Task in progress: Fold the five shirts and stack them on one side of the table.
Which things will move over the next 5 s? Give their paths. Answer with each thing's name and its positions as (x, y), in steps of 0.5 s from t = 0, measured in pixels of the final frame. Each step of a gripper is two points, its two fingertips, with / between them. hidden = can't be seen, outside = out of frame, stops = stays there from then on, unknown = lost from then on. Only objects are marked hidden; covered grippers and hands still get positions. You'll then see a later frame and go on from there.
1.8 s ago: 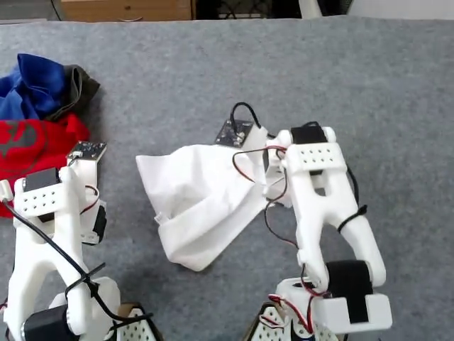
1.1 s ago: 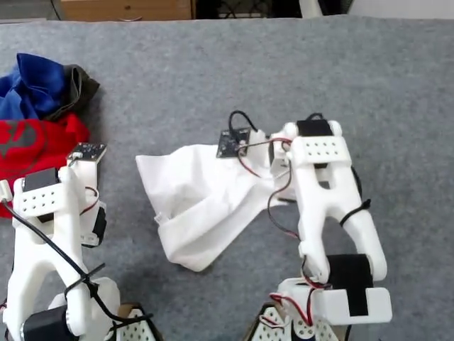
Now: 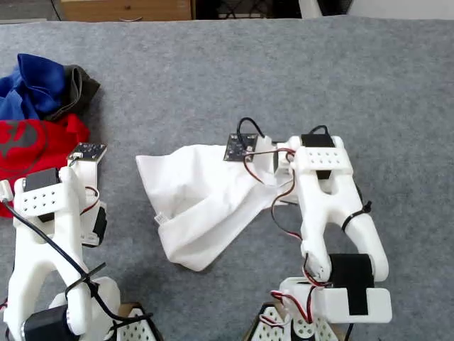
white printed shirt: (211, 198) (211, 198) (211, 198) (212, 197) (214, 197) (225, 186) (237, 176) (256, 167) (272, 167) (275, 174) (275, 175)
left gripper: (91, 234)/(101, 236) (91, 234)/(101, 236) (91, 234)/(101, 236) (89, 236)/(99, 237) (88, 237)/(96, 237) (85, 231)/(94, 231) (82, 226)/(91, 224) (108, 214)/(119, 216) (159, 210)/(171, 217) (212, 217)/(228, 228) (232, 209)/(241, 217)
right gripper: (285, 198)/(289, 177) (285, 193)/(289, 173) (287, 189)/(292, 173) (288, 190)/(292, 179) (289, 192)/(292, 186) (298, 154)/(302, 149) (306, 117)/(311, 112) (318, 103)/(324, 98) (336, 119)/(342, 116) (348, 163)/(354, 162) (347, 184)/(354, 183)

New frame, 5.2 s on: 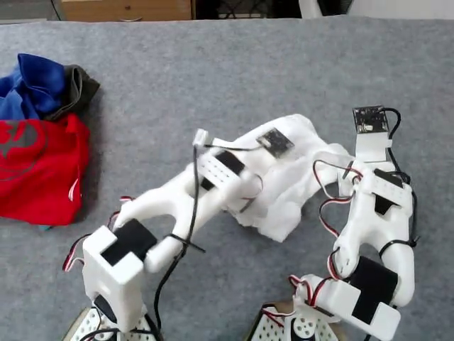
white printed shirt: (275, 175) (249, 165) (238, 161) (237, 161) (236, 162) (236, 162) (236, 162) (236, 162) (236, 162) (233, 159) (227, 161)
left gripper: (234, 203)/(238, 207) (182, 165)/(187, 167) (166, 161)/(174, 165) (175, 182)/(187, 188) (184, 202)/(200, 211) (186, 199)/(199, 207) (174, 198)/(189, 205) (169, 195)/(187, 201) (174, 193)/(190, 198) (161, 183)/(167, 185) (130, 178)/(137, 181)
right gripper: (346, 188)/(353, 187) (331, 187)/(337, 184) (324, 188)/(330, 185) (322, 191)/(329, 188) (321, 194)/(327, 192) (321, 195)/(327, 193) (321, 195)/(327, 193) (321, 195)/(327, 193) (321, 195)/(327, 193) (320, 194)/(326, 192) (324, 181)/(330, 179)

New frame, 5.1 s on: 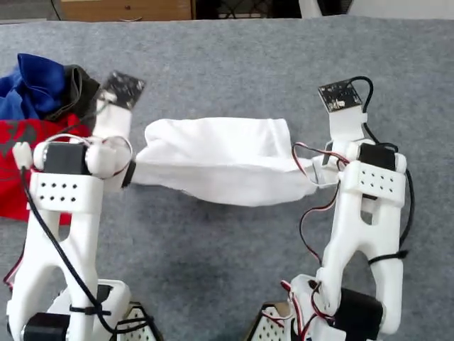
white printed shirt: (226, 162) (230, 170) (233, 169) (234, 169) (234, 169) (234, 169) (234, 169) (234, 169) (234, 169) (223, 166) (200, 182)
left gripper: (125, 179)/(132, 181) (116, 215)/(137, 221) (129, 203)/(153, 206) (137, 197)/(162, 198) (141, 193)/(167, 194) (146, 194)/(171, 195) (150, 202)/(172, 204) (154, 206)/(162, 207) (150, 200)/(157, 201) (102, 176)/(109, 176) (68, 205)/(75, 203)
right gripper: (325, 178)/(331, 175) (340, 183)/(347, 180) (344, 199)/(350, 197) (345, 206)/(351, 204) (345, 206)/(351, 204) (345, 206)/(351, 204) (345, 206)/(351, 204) (345, 206)/(351, 204) (345, 207)/(352, 205) (336, 195)/(342, 192) (329, 205)/(335, 200)

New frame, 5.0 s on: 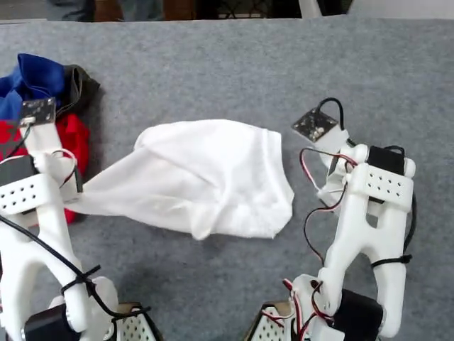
white printed shirt: (200, 182) (188, 187) (186, 188) (186, 188) (186, 188) (187, 188) (187, 188) (187, 188) (187, 188) (187, 189) (188, 193)
left gripper: (68, 205)/(75, 203) (60, 221)/(67, 219) (59, 224)/(65, 222) (59, 224)/(65, 222) (59, 224)/(65, 222) (75, 230)/(82, 229) (77, 230)/(84, 229) (77, 233)/(90, 231) (77, 236)/(97, 233) (73, 239)/(98, 235) (54, 244)/(81, 237)
right gripper: (329, 205)/(335, 200) (290, 213)/(293, 205) (266, 220)/(267, 209) (245, 227)/(244, 213) (224, 233)/(222, 217) (224, 232)/(223, 212) (224, 229)/(223, 216) (242, 225)/(243, 215) (261, 222)/(262, 213) (277, 221)/(280, 215) (289, 232)/(292, 226)

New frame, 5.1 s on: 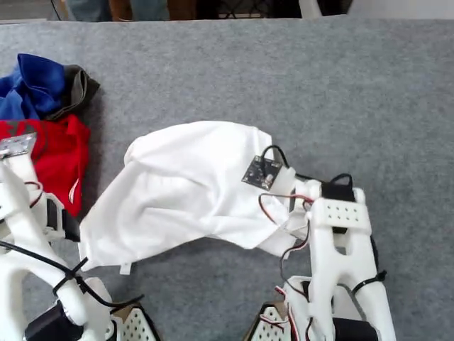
white printed shirt: (189, 194) (196, 190) (203, 186) (209, 183) (209, 183) (209, 183) (209, 183) (213, 178) (218, 170) (223, 162) (230, 137)
left gripper: (50, 245)/(78, 238) (74, 243)/(101, 244) (98, 241)/(123, 251) (120, 242)/(144, 259) (137, 256)/(157, 272) (146, 262)/(164, 278) (149, 264)/(163, 276) (140, 243)/(150, 250) (124, 207)/(132, 212) (107, 171)/(115, 174) (75, 128)/(83, 130)
right gripper: (291, 234)/(294, 229) (301, 212)/(306, 207) (311, 189)/(317, 186) (319, 170)/(326, 169) (319, 170)/(326, 169) (319, 170)/(326, 169) (319, 170)/(326, 169) (325, 163)/(331, 162) (334, 152)/(340, 150) (343, 140)/(350, 138) (375, 101)/(383, 98)

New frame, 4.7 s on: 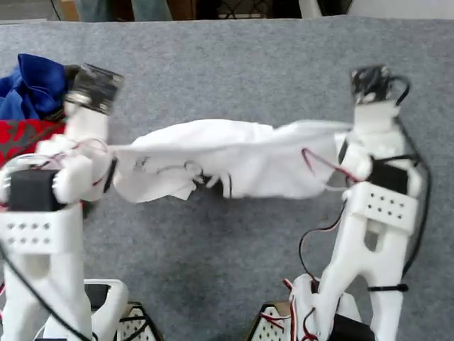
white printed shirt: (226, 159) (227, 133) (229, 163) (238, 200) (219, 184) (168, 207) (117, 231) (106, 236) stops
left gripper: (101, 156)/(108, 158) (45, 121)/(50, 123) (0, 110)/(0, 112) outside (10, 162)/(11, 165) (34, 184)/(39, 187) (58, 207)/(66, 209) (65, 212)/(74, 213) stops
right gripper: (346, 135)/(353, 134) (401, 91)/(410, 87) (441, 75)/(451, 70) outside outside outside (268, 196)/(275, 189) (233, 209)/(238, 201) (217, 221)/(223, 211) (201, 232)/(207, 218) (174, 249)/(180, 231)

